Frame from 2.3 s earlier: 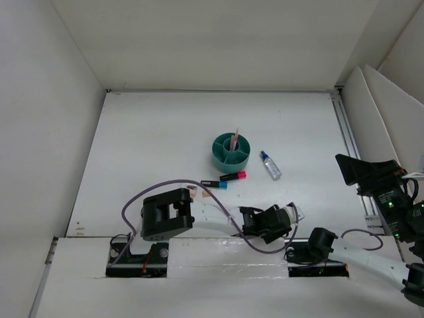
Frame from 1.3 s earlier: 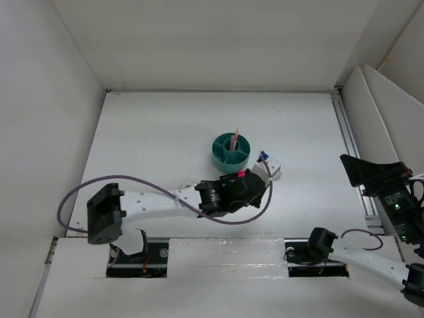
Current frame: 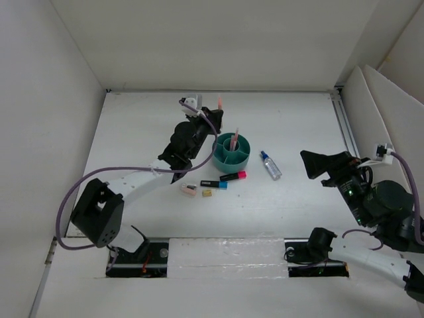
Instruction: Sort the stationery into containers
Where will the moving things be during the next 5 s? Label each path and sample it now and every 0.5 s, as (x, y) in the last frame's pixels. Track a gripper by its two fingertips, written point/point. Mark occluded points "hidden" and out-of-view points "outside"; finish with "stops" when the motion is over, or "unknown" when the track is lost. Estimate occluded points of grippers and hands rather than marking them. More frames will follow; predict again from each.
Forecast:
orange pen: (220, 111) (227, 124) (231, 137) (233, 140) (233, 141) (232, 140) (227, 134) (215, 127) (211, 131) (212, 134) (212, 136)
robot's left gripper: (220, 110)/(221, 110) (228, 125)/(229, 125) (230, 139)/(231, 139) (229, 137)/(230, 137) (231, 138)/(231, 138) (233, 139)/(233, 140) (228, 126)/(229, 127) (211, 119)/(212, 119) (211, 132)/(211, 133) stops
robot's right gripper: (302, 149)/(320, 154) (308, 151)/(324, 155) (309, 151)/(325, 155) (309, 151)/(326, 156) (309, 151)/(325, 156) (302, 151)/(320, 155) (284, 149)/(305, 153) (230, 148)/(250, 142) (214, 130)/(233, 120) (209, 125)/(217, 121) (210, 122)/(213, 122)

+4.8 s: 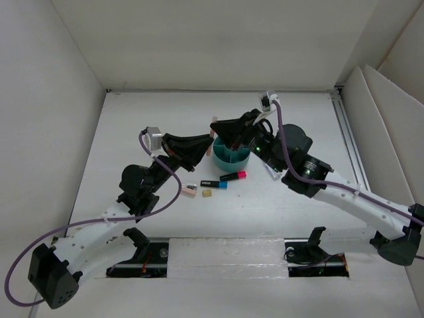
orange pen: (212, 136) (211, 136) (236, 119) (234, 124) (233, 135) (230, 145) stops
robot's left gripper: (211, 135)/(211, 136) (209, 134)/(212, 137) (187, 139)/(208, 140) (151, 160)/(176, 158) (150, 161)/(176, 159) (152, 161)/(177, 159) (178, 164)/(201, 171) (201, 167)/(219, 181) (209, 171)/(223, 187) (210, 177)/(221, 190) (216, 183)/(224, 193)
robot's right gripper: (211, 123)/(214, 122) (211, 123)/(213, 122) (239, 105)/(241, 105) (233, 108)/(235, 107) (232, 127)/(234, 126) (224, 134)/(240, 126) (252, 133)/(271, 123) (292, 151)/(306, 140) (287, 163)/(298, 150) (291, 167)/(301, 152) (295, 168)/(305, 154)

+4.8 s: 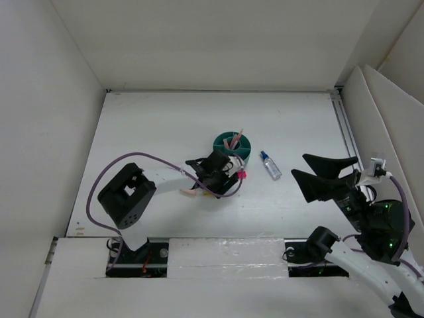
black highlighter with blue cap: (214, 184) hidden hidden hidden hidden (222, 146) (216, 118) (204, 103) (216, 113) (220, 116) (220, 123)
robot's left gripper: (214, 181)/(223, 192) (218, 186)/(224, 194) (219, 188)/(222, 192) (216, 185)/(219, 189) (217, 180)/(220, 184) (220, 157)/(224, 161) (221, 117)/(227, 118) (203, 98)/(209, 98) (216, 110)/(220, 110) (219, 113)/(223, 114) (219, 120)/(223, 121)
robot's right gripper: (293, 168)/(303, 154) (297, 169)/(306, 154) (302, 171)/(311, 155) (303, 171)/(311, 155) (303, 169)/(311, 154) (297, 154)/(308, 145) (294, 152)/(306, 146) (292, 155)/(304, 150) (294, 160)/(305, 154) (292, 163)/(303, 156) (291, 164)/(302, 158)

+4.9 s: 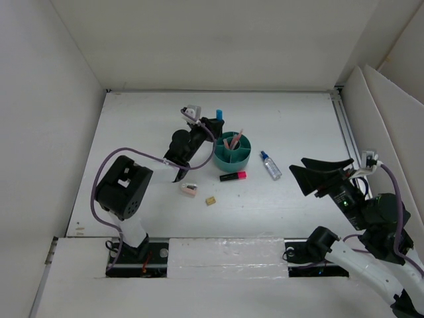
black highlighter with blue cap: (219, 123) (223, 129) (221, 132) (221, 133) (219, 138) (220, 142) stops
robot's left gripper: (218, 119)/(222, 120) (222, 125)/(226, 126) (221, 129)/(224, 130) (220, 131)/(224, 132) (218, 135)/(222, 136) (207, 127)/(224, 130) (193, 128)/(213, 127) (185, 148)/(206, 148) (161, 149)/(186, 146) (154, 150)/(180, 149) (157, 151)/(182, 152)
robot's right gripper: (291, 164)/(302, 158) (290, 165)/(301, 158) (290, 165)/(301, 158) (292, 166)/(303, 159) (292, 167)/(303, 160) (293, 168)/(304, 160) (289, 167)/(301, 160) (264, 163)/(281, 168) (255, 170)/(271, 182) (248, 171)/(258, 184) (244, 173)/(250, 184)

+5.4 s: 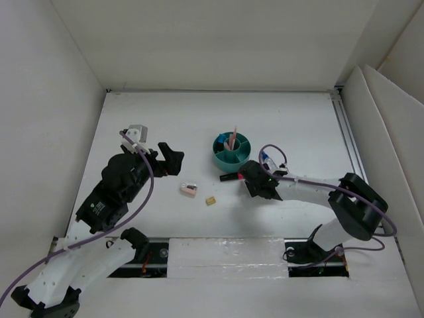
robot's left gripper: (158, 151)/(183, 153) (158, 151)/(183, 153) (165, 152)/(189, 155) (190, 161)/(211, 168) (186, 154)/(207, 163) (176, 152)/(199, 158) (174, 151)/(197, 158) stops
robot's right gripper: (245, 175)/(250, 185) (241, 171)/(244, 181) (246, 173)/(249, 183) (271, 166)/(272, 178) (258, 179)/(262, 188) (244, 173)/(245, 181) (243, 173)/(243, 180) (242, 172)/(244, 181) (244, 173)/(246, 181) (248, 175)/(250, 183) (249, 175)/(251, 183)

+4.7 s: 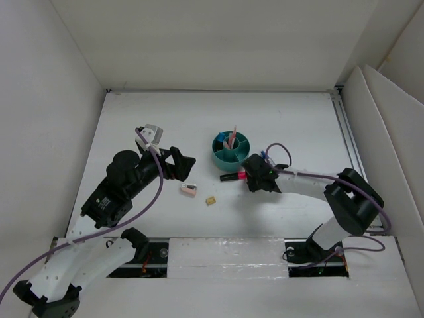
black highlighter with pink cap: (233, 176) (234, 176) (234, 176) (234, 176) (233, 176) (233, 176) (233, 176) (235, 178) (240, 180) (242, 177) (244, 175)
robot's left gripper: (171, 151)/(195, 159) (172, 151)/(195, 159) (172, 152)/(195, 159) (172, 152)/(195, 159) (172, 152)/(195, 159) (172, 152)/(195, 159) (171, 152)/(194, 159) (171, 152)/(194, 160) (184, 157)/(204, 168) (188, 158)/(207, 170) (189, 158)/(208, 171)
robot's right gripper: (248, 175)/(250, 183) (249, 175)/(251, 183) (246, 169)/(247, 177) (246, 170)/(248, 178) (246, 173)/(248, 181) (245, 172)/(246, 180) (243, 174)/(244, 179) (248, 177)/(249, 182) (254, 178)/(255, 181) (255, 178)/(256, 180) (256, 175)/(258, 178)

